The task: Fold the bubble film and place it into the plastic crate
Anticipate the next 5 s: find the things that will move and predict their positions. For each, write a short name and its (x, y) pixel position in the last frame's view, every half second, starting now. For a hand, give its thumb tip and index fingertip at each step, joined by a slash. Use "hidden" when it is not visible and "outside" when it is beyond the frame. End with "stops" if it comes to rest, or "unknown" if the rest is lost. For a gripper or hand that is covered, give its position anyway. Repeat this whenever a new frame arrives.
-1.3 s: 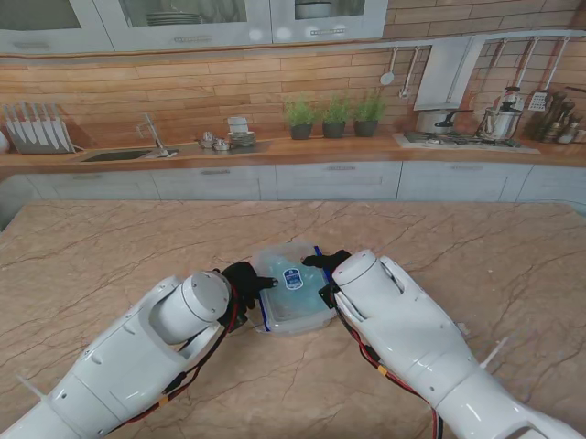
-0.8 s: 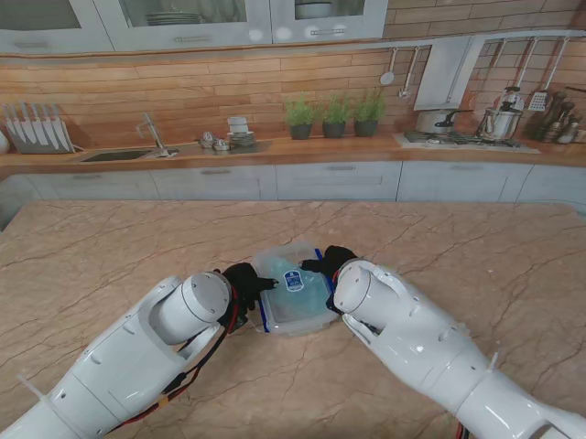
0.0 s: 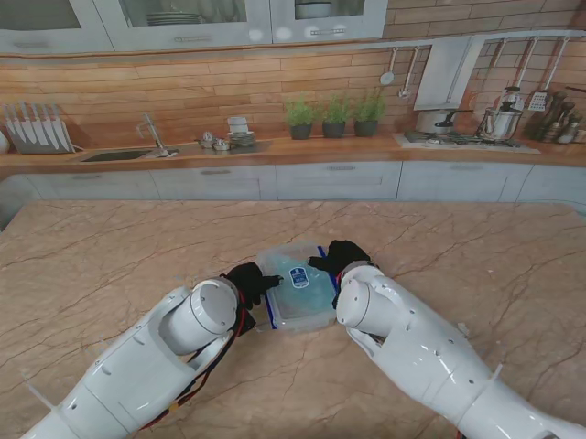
left robot hand: (282, 279)/(264, 277) (272, 270)/(258, 278) (271, 266)/(259, 282) (276, 261)/(264, 280) (276, 267)/(261, 281) (277, 272)/(259, 281) (276, 277)/(259, 279) (279, 274)/(260, 275) (272, 269)/(257, 262) (256, 267)/(253, 243) (238, 284)/(240, 247)
right robot hand: (309, 262)/(327, 257) (309, 261)/(328, 259) (310, 262)/(329, 260) (310, 261)/(330, 261) (310, 263)/(330, 262) (309, 266)/(329, 265) (303, 273)/(325, 269) (310, 266)/(330, 266) (321, 259)/(334, 257) (328, 255)/(332, 243) (336, 285)/(334, 250)

